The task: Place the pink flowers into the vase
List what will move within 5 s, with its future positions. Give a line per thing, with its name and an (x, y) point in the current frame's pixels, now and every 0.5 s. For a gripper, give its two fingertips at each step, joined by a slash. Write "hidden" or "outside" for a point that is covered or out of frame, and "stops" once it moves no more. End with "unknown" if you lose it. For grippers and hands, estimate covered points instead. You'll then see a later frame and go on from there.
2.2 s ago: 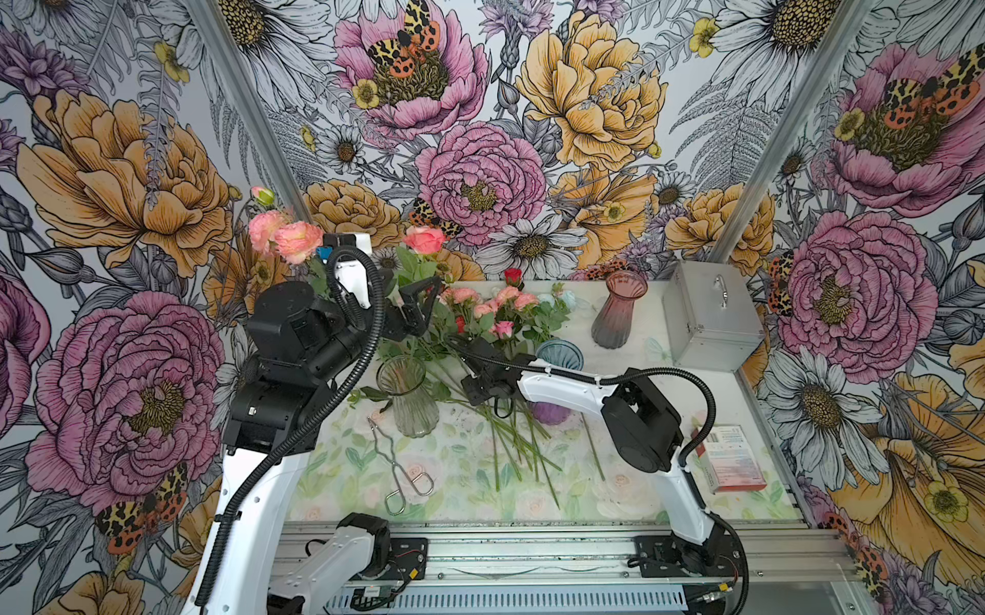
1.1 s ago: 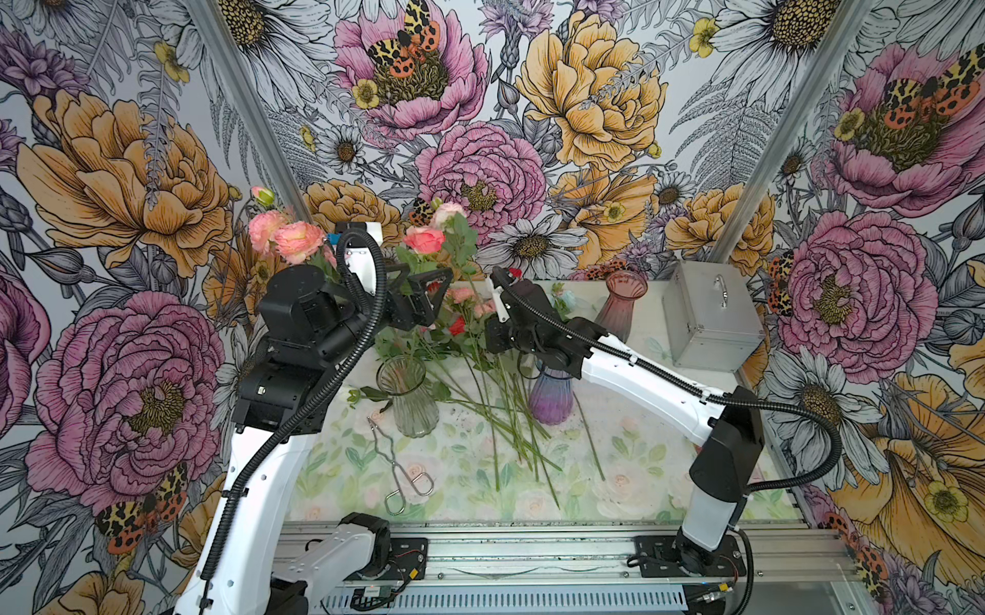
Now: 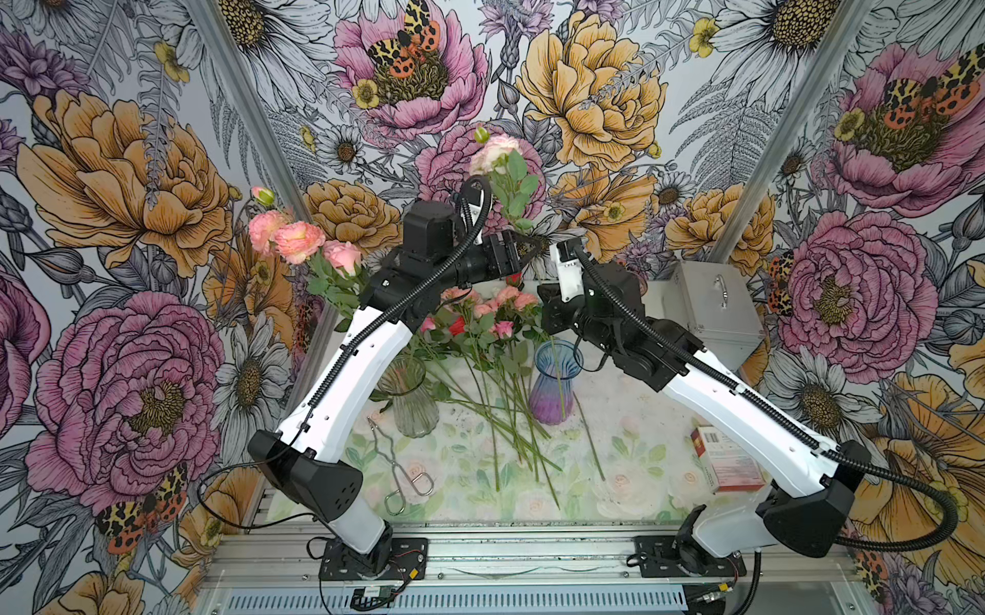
pale pink flower stem: (516, 220) (514, 217) (511, 211) (507, 203) (499, 182) (495, 167) (494, 163) (493, 165) (520, 155) (602, 123) (684, 99)
robot's left gripper: (516, 253)/(540, 244) (524, 251)/(540, 244) (531, 247)/(536, 245) (529, 243)/(532, 242) (522, 233)/(525, 233) (517, 228)/(521, 229) (516, 227)/(520, 228) (515, 228)/(519, 228) (483, 224)/(532, 232) (440, 225)/(490, 228) (455, 242)/(501, 249)
robot's right gripper: (539, 289)/(541, 288) (536, 288)/(537, 287) (533, 283)/(535, 283) (525, 288)/(542, 282) (532, 291)/(563, 280) (531, 286)/(559, 276) (521, 274)/(543, 265) (511, 268)/(516, 266) (516, 263)/(517, 263) (584, 228)/(585, 227) (666, 181)/(668, 181)

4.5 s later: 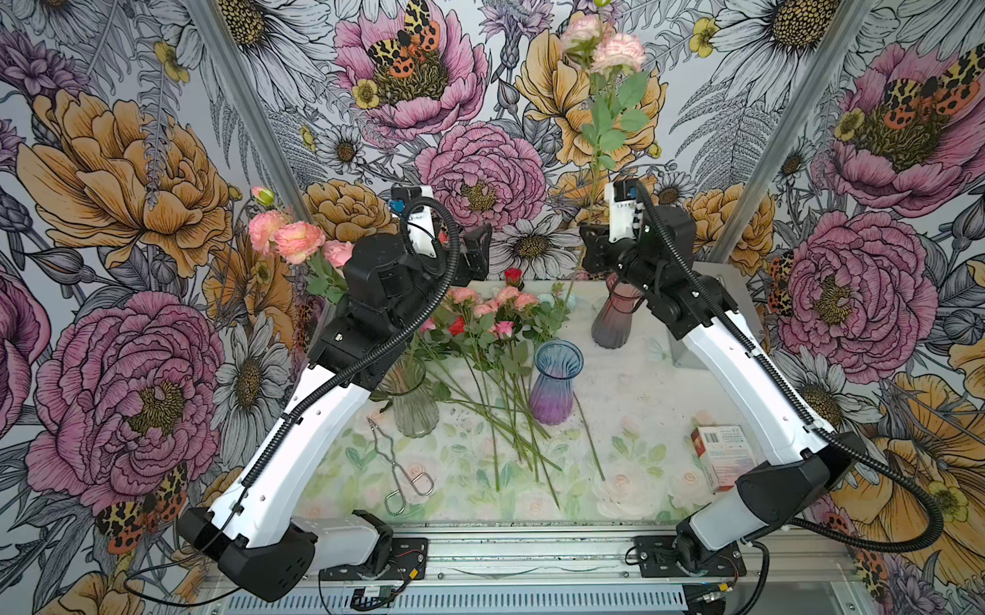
pale pink flower stem: (602, 123) (684, 99) (691, 130) (671, 167) (665, 183) (659, 200) stops
robot's left gripper: (440, 225)/(490, 228) (455, 242)/(501, 249) (466, 255)/(510, 264) (477, 262)/(519, 272) (483, 268)/(525, 279) (483, 270)/(525, 281) (486, 271)/(527, 283) (486, 271)/(528, 283) (471, 273)/(513, 280) (468, 278)/(509, 282) (478, 282)/(518, 292)
robot's right gripper: (584, 228)/(585, 227) (666, 181)/(668, 181) (660, 201)/(662, 201) (645, 247)/(647, 247) (639, 266)/(641, 266) (637, 268)/(638, 268) (634, 271)/(641, 271) (633, 269)/(649, 270) (609, 275)/(645, 275) (572, 329)/(598, 327) (560, 357)/(581, 354)

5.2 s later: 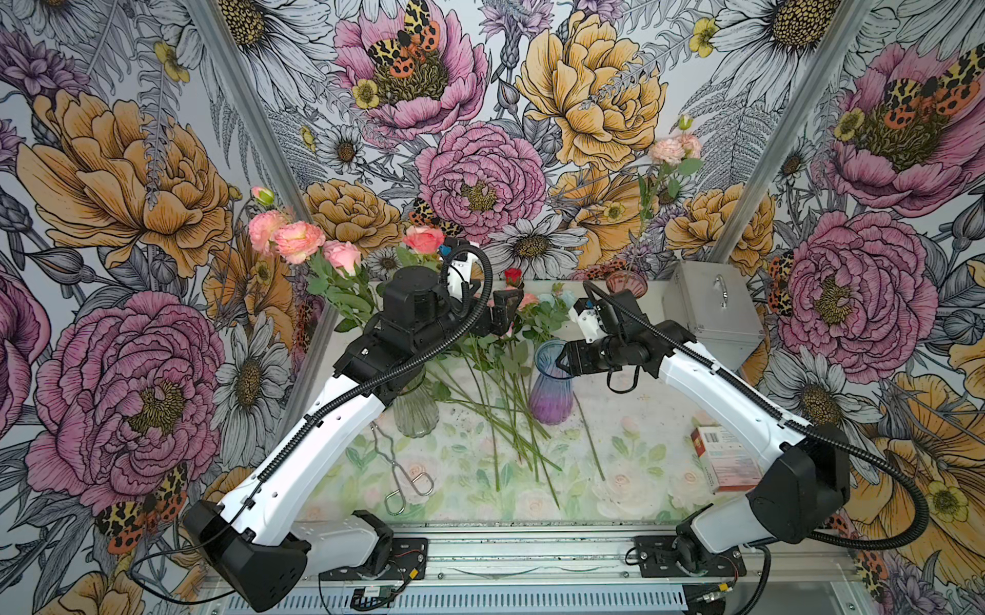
blue-purple glass vase: (554, 383) (552, 377) (549, 371) (565, 369) (614, 341) (637, 343) (651, 355) (667, 360) (683, 360) (696, 364) (696, 366)
robot's right gripper: (558, 363)/(577, 360) (560, 363)/(566, 362) (564, 361)/(567, 361) (576, 363)/(580, 362) (629, 327)/(633, 327) (686, 334)/(690, 336) (679, 350)/(683, 352) (680, 348)/(684, 351) (705, 348)/(708, 351) (724, 355)/(727, 358) (721, 356)/(724, 359)

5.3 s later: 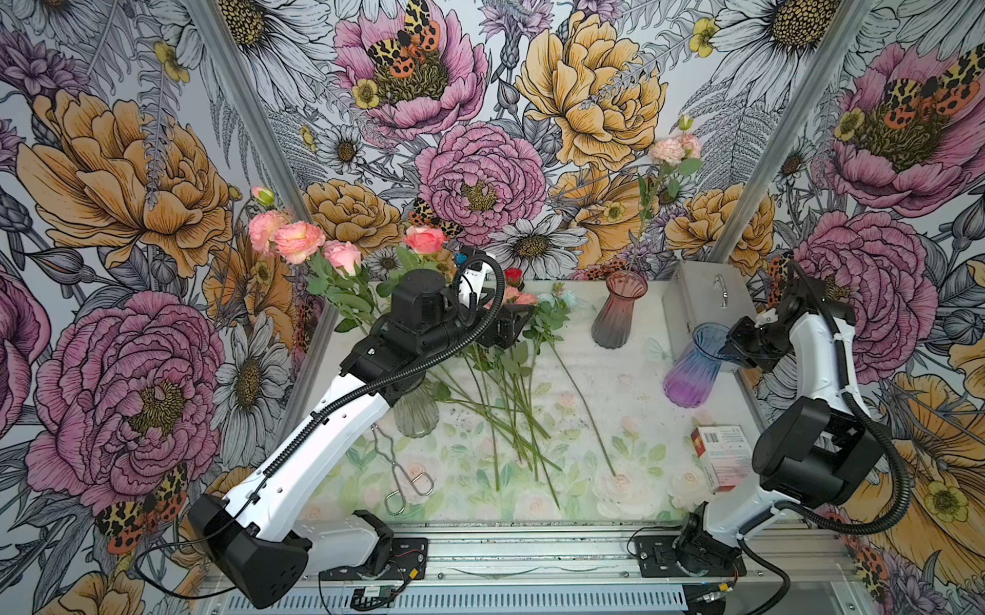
coral pink flower stem: (554, 351) (554, 351) (554, 351) (554, 351) (554, 351) (554, 351) (554, 351) (555, 348) (560, 331) (558, 279) (542, 267)
robot's left gripper: (496, 293)/(533, 310) (499, 295)/(535, 312) (500, 295)/(536, 313) (499, 289)/(537, 311) (505, 304)/(540, 332) (505, 304)/(540, 329) (501, 303)/(537, 325) (503, 305)/(538, 326) (502, 301)/(535, 312) (528, 294)/(557, 297) (538, 280)/(562, 278)
robot's right gripper: (721, 352)/(727, 358) (723, 336)/(742, 353) (737, 320)/(777, 349) (665, 282)/(710, 291) (591, 354)/(628, 349) (570, 387)/(596, 382) (571, 388)/(589, 385) (565, 382)/(576, 380) (572, 361)/(573, 361) (571, 326)/(573, 326) (557, 319)/(558, 318)

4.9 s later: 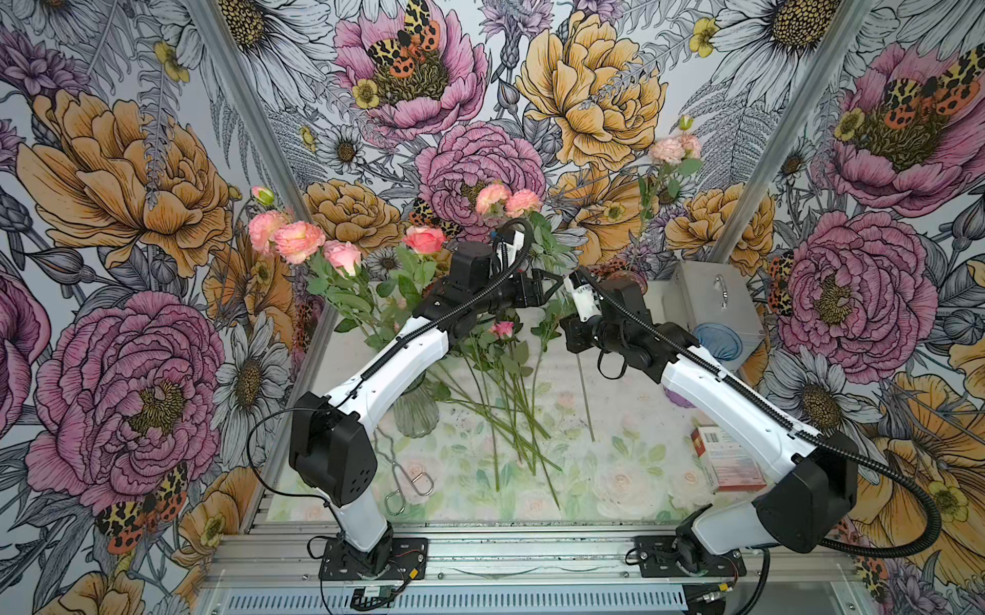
coral pink flower stem: (543, 269) (537, 260) (532, 257) (525, 248) (517, 235) (516, 233) (517, 235) (523, 236) (543, 232) (611, 178) (670, 129)
robot's left gripper: (536, 282)/(562, 281) (542, 272)/(558, 270) (547, 267)/(555, 266) (546, 258)/(548, 258) (544, 261)/(548, 261) (540, 257)/(543, 257) (541, 258)/(544, 258) (542, 260)/(546, 260) (505, 251)/(534, 248) (481, 247)/(517, 244) (504, 269)/(541, 274)
robot's right gripper: (560, 322)/(562, 322) (556, 314)/(557, 314) (553, 315)/(555, 315) (548, 316)/(576, 304) (550, 306)/(577, 293) (546, 304)/(567, 292) (542, 298)/(557, 290) (543, 293)/(546, 291) (551, 293)/(553, 292) (606, 248)/(608, 248) (656, 188)/(658, 188)

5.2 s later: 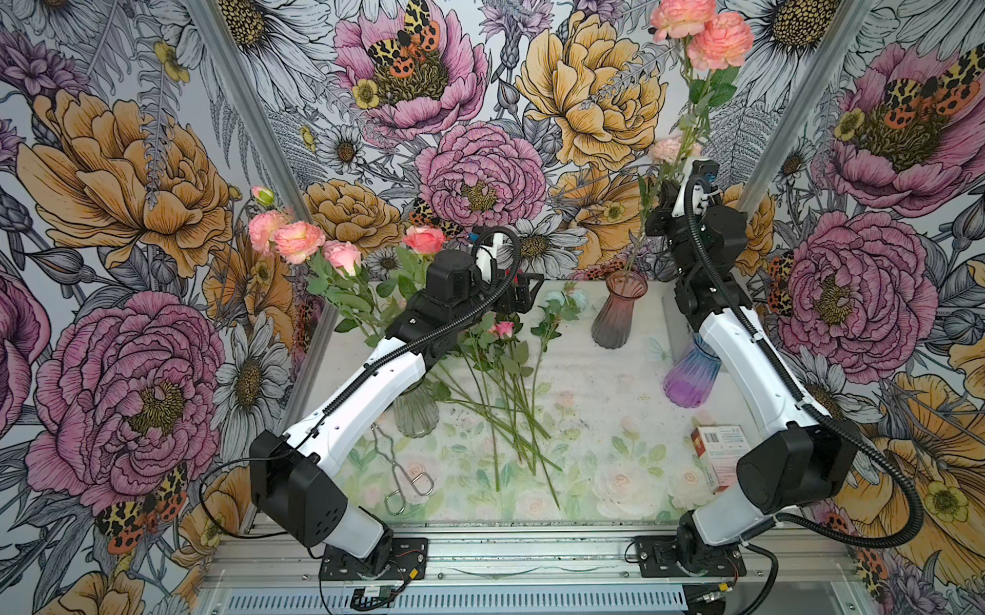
coral pink flower stem: (693, 111) (714, 117) (667, 172) (645, 198) (637, 201) stops
robot's left gripper: (506, 273)/(542, 278) (511, 280)/(547, 286) (514, 287)/(549, 298) (513, 291)/(548, 303) (511, 291)/(546, 303) (510, 289)/(545, 301) (498, 287)/(534, 295) (479, 289)/(516, 291) (474, 312)/(510, 311) (458, 310)/(493, 305) (460, 310)/(496, 306)
robot's right gripper: (668, 181)/(669, 181) (681, 185)/(683, 185) (652, 230)/(654, 230) (634, 257)/(636, 257) (628, 260)/(638, 260) (623, 262)/(643, 262) (620, 252)/(662, 252) (584, 280)/(624, 273) (530, 349)/(556, 339) (519, 375)/(537, 369) (515, 382)/(527, 378)

